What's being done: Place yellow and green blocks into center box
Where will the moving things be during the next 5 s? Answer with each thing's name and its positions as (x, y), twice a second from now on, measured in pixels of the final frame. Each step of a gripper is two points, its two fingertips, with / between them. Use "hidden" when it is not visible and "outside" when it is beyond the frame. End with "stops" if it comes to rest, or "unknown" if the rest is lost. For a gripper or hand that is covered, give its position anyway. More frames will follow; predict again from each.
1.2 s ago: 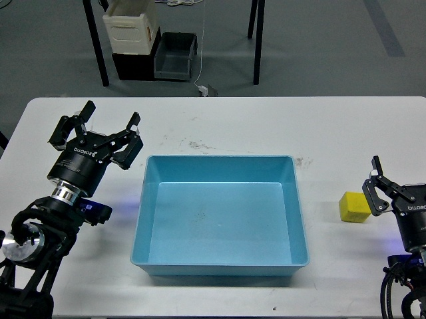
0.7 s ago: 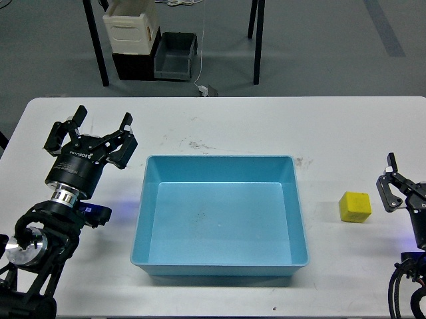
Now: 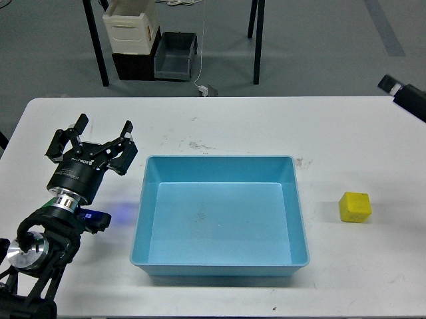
yellow block: (355, 207) (355, 207) (355, 207) (354, 196) (351, 170) (291, 149) (217, 195) (224, 226) stops
robot's left gripper: (90, 116)/(131, 123) (86, 119)/(128, 126) (85, 119)/(127, 126) (80, 120)/(122, 125) (80, 120)/(121, 125) (55, 112)/(98, 118) (37, 102)/(80, 122) outside/(11, 79) outside (66, 107)/(40, 102) (79, 195)/(56, 168)
robot's right gripper: (371, 92)/(393, 93) (366, 185)/(383, 151) (348, 216)/(358, 182) (342, 219)/(351, 190) (345, 192)/(345, 192) (262, 116)/(262, 115) (201, 212)/(200, 179) (199, 209)/(206, 171) (168, 103)/(193, 81) (275, 98)/(285, 111) (357, 126)/(352, 148)

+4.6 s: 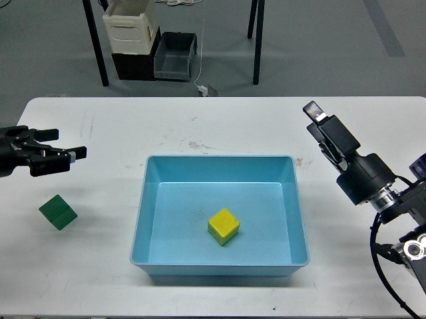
green block: (58, 212) (58, 212) (58, 212) (58, 212) (67, 202) (116, 147) (173, 164) (198, 200) (198, 209) stops
robot's left gripper: (81, 148)/(54, 131) (78, 201)/(55, 175) (67, 209)/(44, 185) (72, 214)/(51, 193) (74, 209)/(65, 200) (100, 116)/(90, 108) (204, 158)/(198, 142) (224, 209)/(214, 173) (221, 91)/(213, 105) (53, 72)/(102, 95) unknown
robot's right gripper: (314, 105)/(314, 124) (360, 132)/(355, 153) (358, 137)/(354, 158) (361, 137)/(355, 159) (364, 138)/(358, 160) (363, 139)/(358, 161) (362, 140)/(357, 162) (353, 141)/(348, 164) (378, 126)/(347, 152) (400, 152)/(353, 160) unknown

